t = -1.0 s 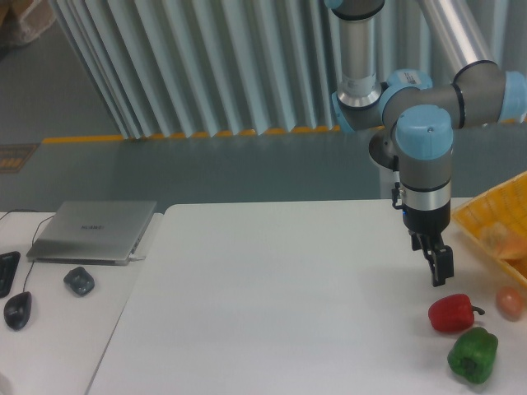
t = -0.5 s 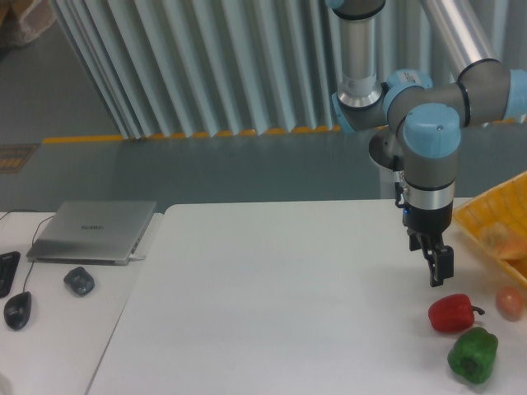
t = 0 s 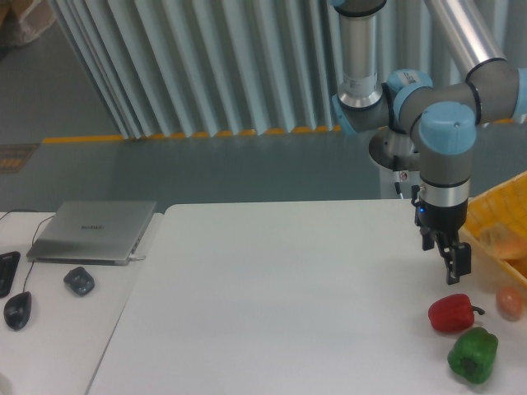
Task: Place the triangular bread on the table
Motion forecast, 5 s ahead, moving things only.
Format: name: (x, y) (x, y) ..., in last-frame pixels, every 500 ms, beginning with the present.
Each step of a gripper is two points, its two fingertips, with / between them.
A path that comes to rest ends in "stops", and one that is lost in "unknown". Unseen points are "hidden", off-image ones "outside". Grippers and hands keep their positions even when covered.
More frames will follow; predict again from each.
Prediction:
triangular bread: (502, 242) (502, 242) (502, 242) (502, 242) (502, 242) (502, 242) (504, 243) (506, 244) (508, 236) (496, 228) (460, 235)
gripper: (452, 280)/(429, 250) (468, 276)/(442, 246) (484, 270)/(459, 240) (516, 253)/(485, 224) (515, 251)/(485, 221) (524, 258)/(492, 227) (525, 255)/(502, 233) (520, 250)/(508, 238) (519, 238)/(512, 231) (507, 225)/(501, 219) (466, 235)/(460, 229)

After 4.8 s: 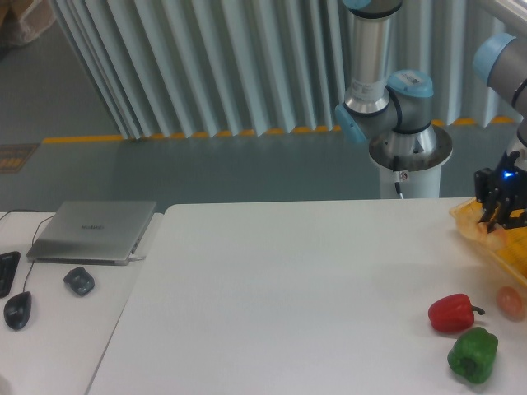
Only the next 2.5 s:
triangular bread: (482, 231) (433, 239) (408, 256) (392, 268) (390, 278) (389, 286)
gripper: (485, 231)/(479, 225) (441, 239)/(435, 233) (396, 263)/(390, 257) (392, 269)/(383, 258) (404, 280)/(377, 250) (414, 282)/(385, 255)

